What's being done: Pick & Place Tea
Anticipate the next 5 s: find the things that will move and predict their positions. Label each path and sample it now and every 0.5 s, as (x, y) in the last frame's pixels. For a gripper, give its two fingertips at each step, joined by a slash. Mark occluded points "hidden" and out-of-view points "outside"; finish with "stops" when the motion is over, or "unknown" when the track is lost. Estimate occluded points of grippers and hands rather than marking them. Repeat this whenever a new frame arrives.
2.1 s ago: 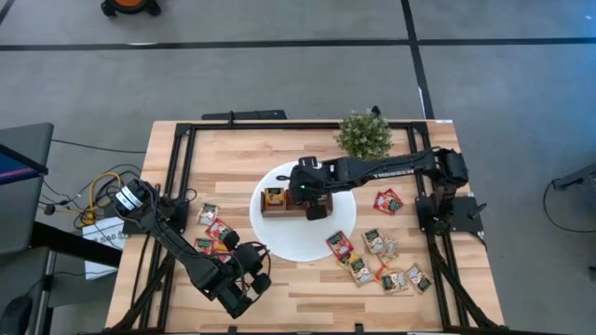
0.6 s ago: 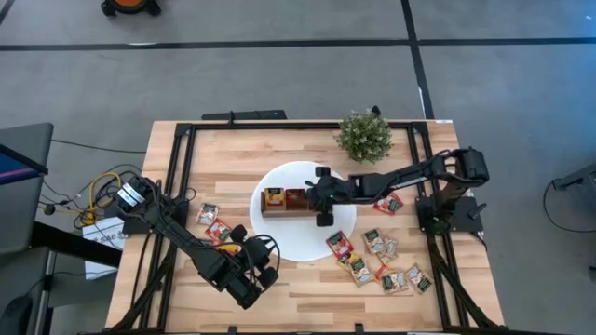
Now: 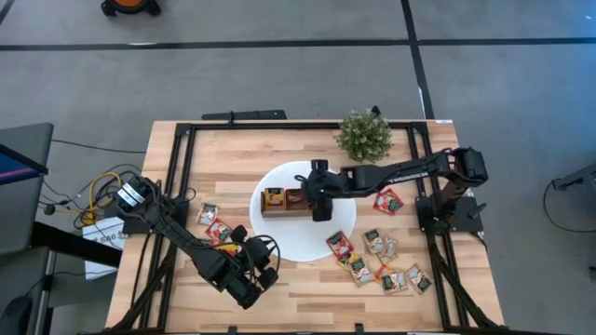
robot's right gripper: (304, 192)/(304, 192) (303, 187)/(303, 186) (318, 226)/(318, 226) (319, 207)/(319, 207) (318, 213)/(318, 208) (318, 215)/(318, 206) (319, 213)/(319, 210) (316, 211)/(316, 208) (316, 211)/(316, 206) (316, 208)/(316, 208) (312, 197)/(312, 197)

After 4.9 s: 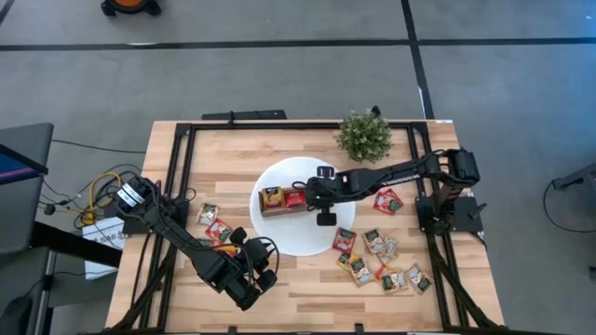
robot's left gripper: (272, 245)/(274, 249) (272, 245)/(274, 249) (271, 245)/(274, 249) (271, 245)/(274, 249) (269, 252)/(272, 256) (269, 252)/(271, 256) (269, 252)/(272, 256) (269, 252)/(272, 256) (269, 252)/(272, 256) (269, 252)/(272, 256) (256, 253)/(258, 257)
robot's right gripper: (314, 198)/(314, 198) (312, 185)/(312, 185) (312, 183)/(312, 183) (308, 177)/(306, 175) (298, 224)/(293, 210) (293, 216)/(291, 208) (296, 207)/(295, 202) (295, 197)/(295, 196) (293, 181)/(293, 180) (292, 185)/(292, 176) (316, 234)/(314, 227)

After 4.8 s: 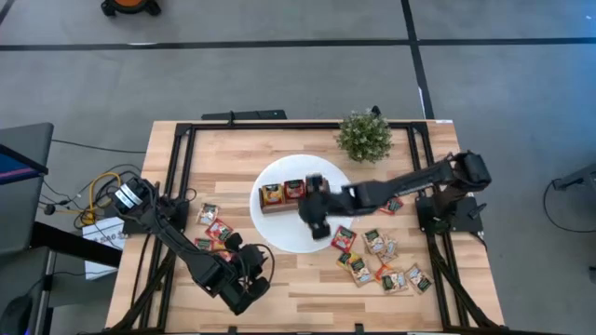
red tea bag: (223, 260) hidden (223, 260) (223, 260) (227, 259) (230, 258) (233, 257) (238, 256) hidden hidden hidden
robot's left gripper: (264, 254)/(266, 258) (235, 249)/(238, 252) (204, 267)/(214, 273) (205, 261)/(215, 265) (217, 266)/(226, 270) (213, 267)/(222, 271) (219, 261)/(227, 264) (228, 259)/(228, 259) (255, 246)/(255, 246) (289, 199)/(289, 199) (293, 186)/(293, 186)
robot's right gripper: (299, 213)/(298, 204) (328, 263)/(327, 258) (329, 268)/(327, 263) (326, 265)/(325, 260) (325, 263)/(324, 258) (325, 263)/(324, 258) (325, 263)/(324, 258) (325, 263)/(324, 258) (331, 258)/(330, 253) (340, 253)/(339, 248) (341, 256)/(340, 251)

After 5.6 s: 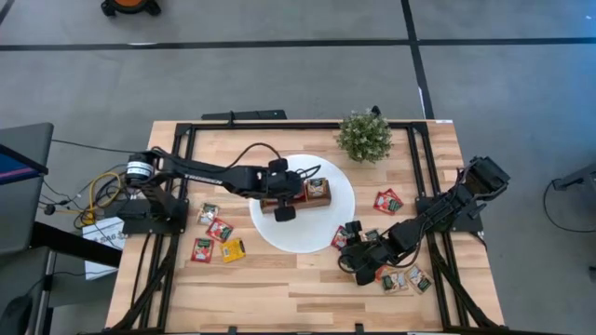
yellow tea bag: (233, 250) (233, 250) (233, 250) hidden (233, 250) (234, 249) (247, 249) (259, 255) (272, 269) (285, 283) (291, 293)
robot's left gripper: (296, 189)/(296, 189) (295, 183)/(296, 185) (272, 189)/(274, 196) (237, 244)/(239, 250) (237, 250)/(239, 263) (231, 249)/(234, 260) (237, 255)/(237, 255) (269, 264)/(269, 264) (283, 270)/(283, 270) (286, 277)/(286, 277) (293, 290)/(293, 290)
robot's right gripper: (340, 256)/(339, 251) (340, 256)/(339, 252) (339, 257)/(338, 252) (336, 259)/(335, 254) (332, 257)/(332, 252) (332, 257)/(331, 252) (332, 257)/(331, 252) (329, 258)/(328, 253) (315, 279)/(311, 269) (312, 286)/(308, 277) (305, 273)/(304, 269)

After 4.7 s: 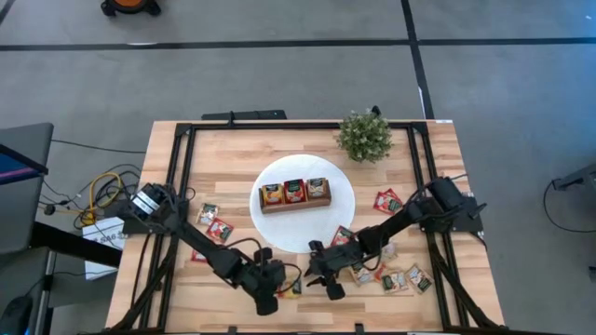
yellow tea bag: (290, 288) (292, 297) (292, 297) (293, 296) (294, 288) (289, 273) (291, 266) (291, 262) (292, 258) (294, 258) hidden
robot's left gripper: (282, 286)/(282, 286) (293, 286)/(293, 286) (300, 279)/(299, 292) (301, 278)/(299, 289) (295, 273)/(295, 273) (291, 261)/(291, 261) (290, 260)/(290, 260) (288, 259)/(288, 260) (291, 252)/(294, 263) (297, 253)/(298, 259) (286, 238)/(286, 238)
robot's right gripper: (307, 286)/(305, 278) (308, 272)/(307, 269) (322, 271)/(321, 268) (328, 276)/(327, 272) (329, 275)/(328, 271) (313, 276)/(312, 272) (297, 274)/(296, 268) (301, 260)/(301, 260) (303, 257)/(303, 257) (304, 257)/(304, 257) (309, 255)/(309, 252)

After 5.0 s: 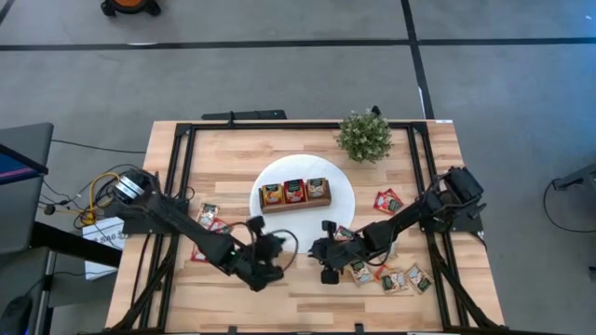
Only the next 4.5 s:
robot's left gripper: (286, 238)/(286, 238) (279, 198)/(279, 198) (279, 191)/(279, 191) (271, 185)/(274, 191) (280, 189)/(283, 195) (273, 244)/(273, 249) (285, 269)/(286, 272) (296, 269)/(296, 272) stops
robot's right gripper: (309, 255)/(309, 252) (308, 256)/(308, 250) (309, 258)/(309, 253) (309, 259)/(309, 253) (309, 259)/(309, 253) (310, 259)/(310, 253) (340, 245)/(340, 242) (374, 253)/(375, 244) (373, 241)/(381, 229) (374, 242)/(380, 233)

